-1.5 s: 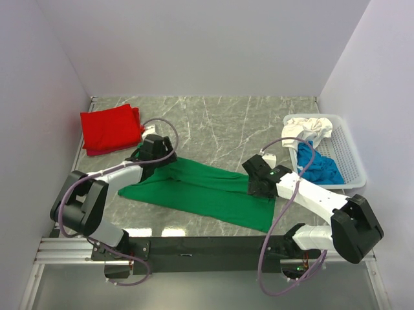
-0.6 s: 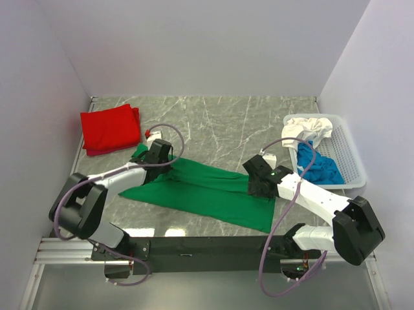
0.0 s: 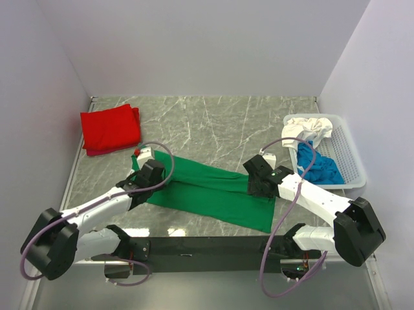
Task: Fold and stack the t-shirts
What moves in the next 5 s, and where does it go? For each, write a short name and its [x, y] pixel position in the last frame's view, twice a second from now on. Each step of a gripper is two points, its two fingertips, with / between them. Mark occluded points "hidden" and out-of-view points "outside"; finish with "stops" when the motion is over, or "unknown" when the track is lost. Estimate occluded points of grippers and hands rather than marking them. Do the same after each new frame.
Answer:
green t-shirt: [203, 189] [203, 189] [203, 189] [203, 188] [203, 187] [204, 184] [205, 182] [203, 181] stops
robot's left gripper: [161, 180]/[161, 180] [155, 186]/[170, 181] [158, 173]/[178, 167] [144, 177]/[164, 168] [142, 179]/[161, 171] [148, 165]/[167, 159] [159, 152]/[177, 148] [169, 138]/[187, 135] [175, 127]/[193, 124] [179, 128]/[198, 126] [180, 136]/[198, 134]
robot's right gripper: [252, 192]/[263, 194] [251, 192]/[262, 193] [250, 190]/[260, 191] [245, 189]/[256, 190] [240, 187]/[251, 188] [239, 191]/[250, 191] [231, 196]/[242, 196] [223, 203]/[234, 202] [222, 210]/[234, 209] [223, 225]/[232, 224] [226, 225]/[226, 225]

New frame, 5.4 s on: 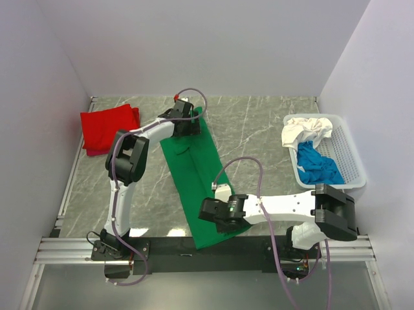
green t-shirt: [201, 179] [199, 177] [199, 177] [199, 177] [199, 171] [198, 165] stops
robot's left gripper: [179, 135]/[197, 133] [180, 132]/[197, 130] [177, 133]/[195, 131] [174, 133]/[192, 131] [180, 127]/[197, 125] [188, 120]/[205, 118] [182, 103]/[201, 100] [155, 164]/[176, 160] [154, 195]/[172, 189] [157, 206]/[176, 200] [160, 217]/[175, 213]
robot's right gripper: [223, 228]/[223, 228] [221, 230]/[221, 230] [215, 226]/[224, 223] [220, 216]/[228, 214] [215, 219]/[223, 217] [207, 216]/[216, 214] [212, 212]/[222, 209] [230, 213]/[241, 212] [225, 217]/[236, 216] [222, 220]/[232, 219] [226, 220]/[226, 220]

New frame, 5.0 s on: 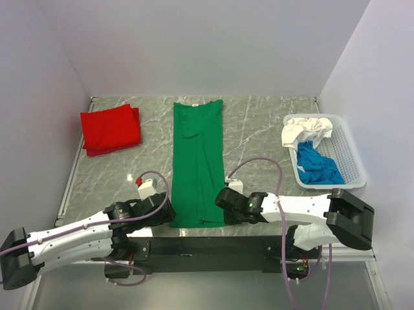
green t-shirt: [198, 165] [198, 165] [198, 165] [198, 166] [199, 175] [198, 172] [199, 162] [199, 155] [199, 151] stops
robot's left gripper: [160, 217]/[175, 213] [161, 222]/[173, 219] [167, 221]/[172, 221] [174, 223]/[174, 223] [178, 236]/[178, 236] [184, 223]/[184, 223] [179, 192]/[179, 192] [175, 163]/[175, 163] [174, 152]/[174, 152] [166, 149]/[183, 144] [161, 143]/[181, 138]
robot's right gripper: [226, 220]/[226, 220] [225, 220]/[225, 220] [225, 220]/[225, 220] [225, 221]/[225, 221] [228, 232]/[228, 232] [225, 217]/[225, 217] [223, 190]/[223, 190] [219, 163]/[219, 163] [219, 151]/[219, 151] [218, 150]/[224, 149] [225, 150]/[239, 149]

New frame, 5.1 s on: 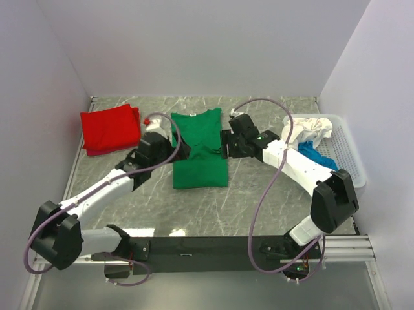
green t-shirt: [199, 150] [199, 150] [199, 152] [202, 163] stops
robot's left gripper: [170, 151]/[190, 148] [204, 171]/[222, 171] [208, 175]/[225, 177] [210, 189]/[227, 192] [202, 181]/[222, 182] [169, 196]/[189, 193] [164, 203]/[184, 199] [163, 206]/[182, 202] [162, 204]/[179, 199] [168, 205]/[179, 201] [172, 204]/[177, 202]
robot's right gripper: [223, 155]/[237, 153] [214, 161]/[226, 160] [208, 158]/[220, 157] [208, 142]/[221, 140] [226, 155]/[240, 155] [223, 191]/[236, 189] [221, 200]/[234, 199] [224, 204]/[229, 203] [223, 203]/[224, 203] stops

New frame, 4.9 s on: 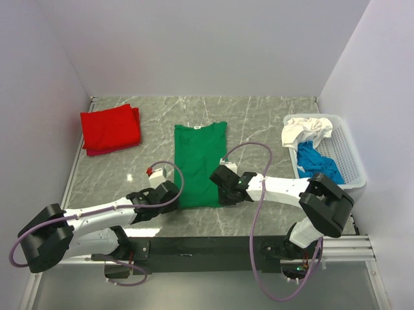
green t-shirt: [202, 165] [200, 167] [198, 174] [201, 189] [207, 199] [208, 192] [209, 185] [209, 183] [209, 180] [207, 176] [206, 172]
robot's left gripper: [171, 204]/[178, 202] [179, 206]/[180, 205] [179, 215]/[179, 215] [182, 233]/[182, 233] [183, 242]/[183, 242] [186, 210]/[186, 210] [187, 181]/[187, 181] [184, 171]/[184, 171] [185, 167]/[185, 167] [182, 163]/[182, 163] [163, 152]/[183, 147]
robot's right gripper: [222, 203]/[223, 203] [221, 203]/[221, 203] [228, 208]/[228, 208] [230, 225]/[230, 225] [233, 242]/[233, 242] [234, 208]/[234, 208] [233, 183]/[233, 183] [232, 169]/[232, 169] [230, 163]/[230, 163] [227, 156]/[227, 156] [218, 141]/[229, 140]

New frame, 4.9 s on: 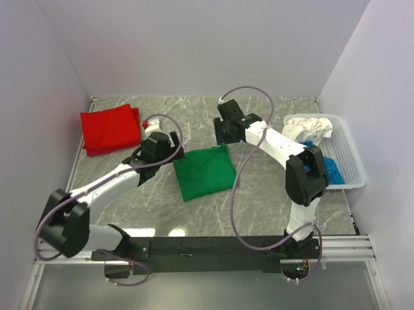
green t-shirt: [206, 172] [206, 172] [206, 174] [206, 176] [206, 177] [206, 177] [206, 177] [206, 176] [207, 173] [200, 163] [183, 141]
robot's left gripper: [163, 154]/[182, 149] [201, 163]/[220, 162] [211, 178]/[229, 180] [211, 186]/[229, 189] [201, 170]/[219, 171] [173, 184]/[188, 179] [173, 192]/[188, 186] [187, 181]/[200, 176] [197, 177]/[201, 176] [194, 165]/[194, 165] [170, 134]/[170, 134]
robot's right gripper: [219, 143]/[227, 141] [215, 147]/[223, 146] [211, 156]/[218, 155] [214, 155]/[222, 155] [221, 155]/[230, 153] [218, 180]/[227, 178] [218, 184]/[227, 182] stops

